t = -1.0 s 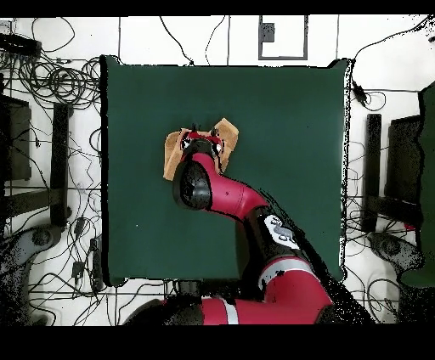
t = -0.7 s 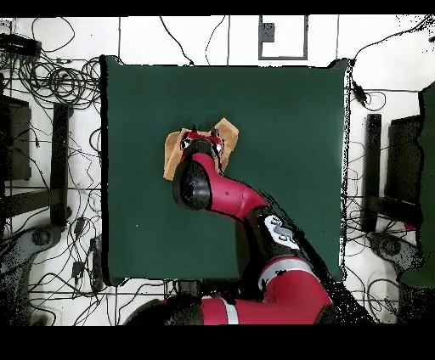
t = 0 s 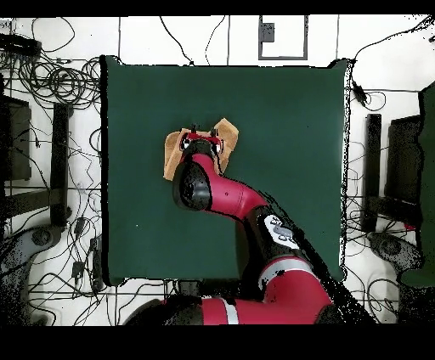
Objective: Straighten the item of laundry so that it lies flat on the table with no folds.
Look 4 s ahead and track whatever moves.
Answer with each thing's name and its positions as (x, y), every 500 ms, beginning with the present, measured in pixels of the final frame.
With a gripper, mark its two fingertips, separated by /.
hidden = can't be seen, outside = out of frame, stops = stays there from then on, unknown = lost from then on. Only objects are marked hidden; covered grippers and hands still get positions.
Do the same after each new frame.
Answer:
gripper: (199, 124)/(212, 127) (197, 126)/(210, 128) (197, 125)/(210, 128) (196, 126)/(210, 128) (196, 126)/(209, 128) (196, 124)/(209, 127) (194, 123)/(207, 125) (190, 123)/(203, 124) (186, 121)/(201, 122)

